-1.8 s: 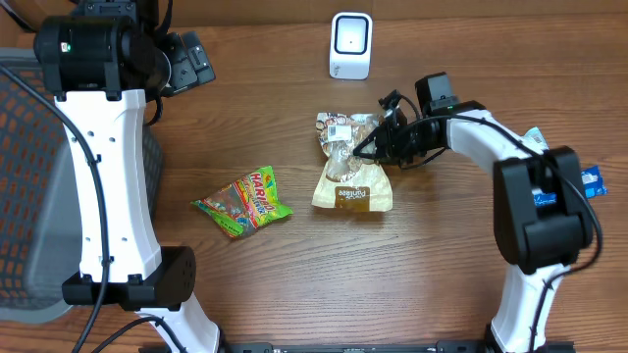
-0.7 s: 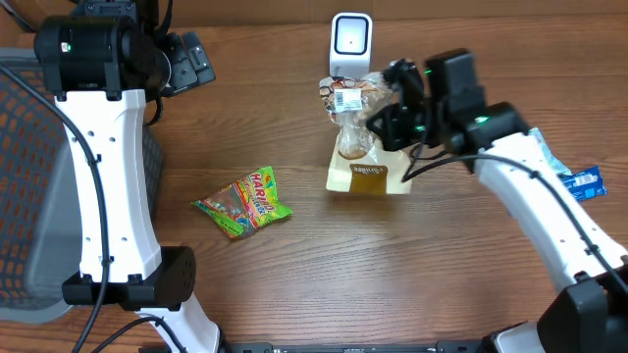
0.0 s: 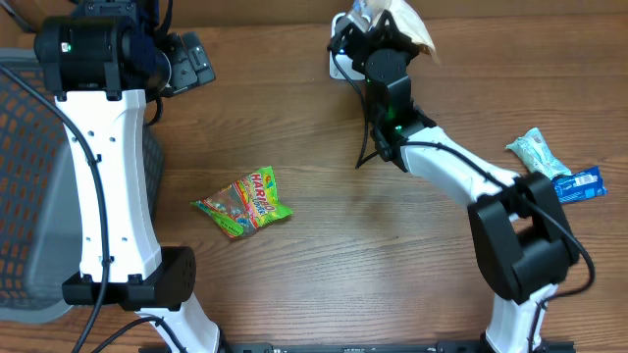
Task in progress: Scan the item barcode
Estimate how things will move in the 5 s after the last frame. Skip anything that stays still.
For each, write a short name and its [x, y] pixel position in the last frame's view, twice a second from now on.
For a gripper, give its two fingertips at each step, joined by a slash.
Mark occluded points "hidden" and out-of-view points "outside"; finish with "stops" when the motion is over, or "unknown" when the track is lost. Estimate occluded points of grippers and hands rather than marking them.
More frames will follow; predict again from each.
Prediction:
beige and brown snack pouch: [394, 24] [383, 27] [380, 26] [381, 22] [382, 19] [377, 32] [354, 87] [332, 142] [464, 118] [511, 155] [481, 172]
robot's right gripper: [389, 20]/[389, 20] [383, 21]/[383, 21] [373, 8]/[373, 8] [383, 18]/[383, 18] [385, 14]/[385, 14] [379, 15]/[379, 15] [351, 39]/[351, 39] [328, 130]/[330, 128] [466, 95]/[466, 95] [538, 118]/[564, 141] [514, 93]/[544, 124]

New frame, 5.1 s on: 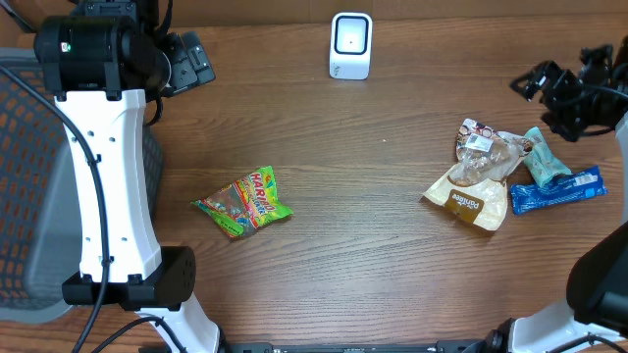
green Haribo candy bag: [243, 203] [243, 203] [243, 203] [284, 186] [320, 172] [323, 171] [320, 172] [313, 177] [293, 189] [296, 188] [299, 187]
robot's right gripper: [509, 85]/[539, 115] [323, 135]/[354, 144] [259, 212]/[288, 214] [297, 206]/[297, 206] [356, 173]/[370, 174] [302, 187]/[330, 167] [316, 203]/[330, 190] [322, 186]/[322, 186] [257, 162]/[257, 162] [353, 159]/[375, 164] [326, 156]/[363, 173]

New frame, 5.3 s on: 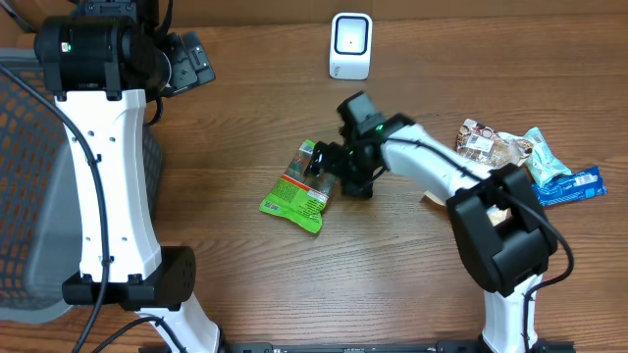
green Haribo candy bag: [301, 186] [310, 184] [309, 184] [303, 184] [329, 165] [350, 151] [372, 123] [396, 72] [405, 40] [396, 44] [397, 27]
robot's right gripper: [306, 178]/[341, 194] [328, 175]/[346, 178] [314, 174]/[342, 186] [313, 182]/[313, 182] [337, 160]/[337, 160] [360, 151]/[360, 151] [370, 142]/[370, 142] [412, 48]/[412, 48] [388, 33]/[388, 33] [390, 40]/[390, 40] [378, 3]/[378, 3]

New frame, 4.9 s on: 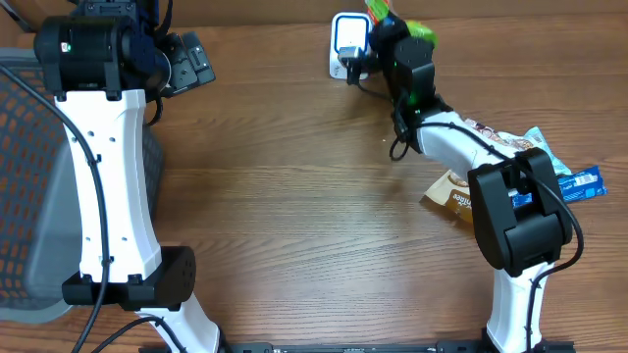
green Haribo candy bag: [399, 25] [388, 31] [376, 36] [371, 35] [343, 90] [420, 136] [525, 176] [532, 179] [529, 179] stops
robot's right gripper: [384, 9]/[384, 9] [363, 30]/[363, 30] [363, 30]/[363, 30] [360, 29]/[360, 29] [335, 75]/[335, 75] [389, 126]/[389, 126] [554, 147]/[566, 164] [550, 93]/[586, 126] [453, 177]/[500, 175] [460, 148]/[518, 119] [450, 205]/[506, 184]

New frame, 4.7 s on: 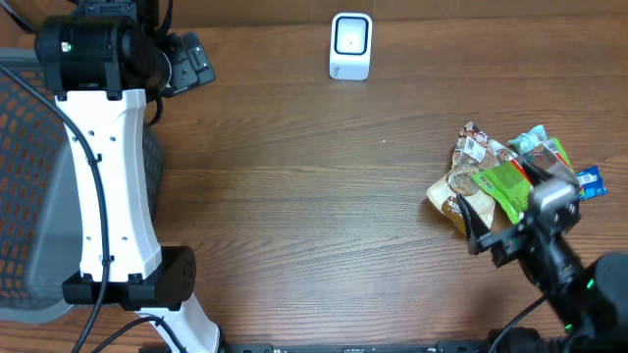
robot's left gripper: [138, 95]/[197, 70] [138, 95]/[197, 71] [138, 95]/[197, 71] [138, 95]/[197, 71] [151, 106]/[212, 85] [163, 170]/[213, 147] [171, 215]/[220, 202] [166, 217]/[218, 208] stops
robot's right gripper: [460, 192]/[520, 163] [444, 210]/[497, 190] stops

